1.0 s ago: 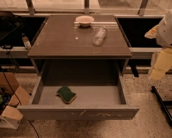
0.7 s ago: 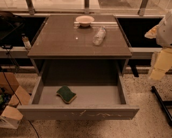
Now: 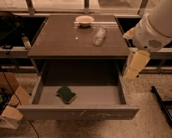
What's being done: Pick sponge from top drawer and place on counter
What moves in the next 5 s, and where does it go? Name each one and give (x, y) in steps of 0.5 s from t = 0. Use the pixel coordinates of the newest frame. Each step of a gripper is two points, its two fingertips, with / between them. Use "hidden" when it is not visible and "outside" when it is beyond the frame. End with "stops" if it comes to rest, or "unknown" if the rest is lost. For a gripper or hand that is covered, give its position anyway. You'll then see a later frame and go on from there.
robot gripper: (128, 80)/(124, 36) (111, 81)/(108, 39) (103, 82)/(100, 41) (94, 85)/(93, 48) (84, 88)/(86, 56) (74, 91)/(78, 62) (64, 95)/(69, 68) (60, 98)/(67, 73) (59, 101)/(67, 78) (58, 102)/(67, 81) (56, 102)/(66, 85)

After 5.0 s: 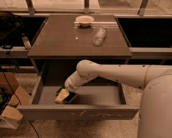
green and yellow sponge: (66, 95) (66, 98) (66, 100) (67, 93) (72, 78) (76, 62) (76, 51) (74, 44) (68, 40) (62, 37) (61, 38)
robot gripper: (56, 102)/(66, 85) (58, 101)/(63, 93) (58, 102)/(62, 96) (59, 95)/(63, 87) (63, 79)/(68, 70) (67, 63)/(71, 52) (67, 52)/(71, 42) (65, 45)/(69, 35) (59, 41)/(63, 31) (54, 38)/(58, 29) (53, 37)/(58, 29)

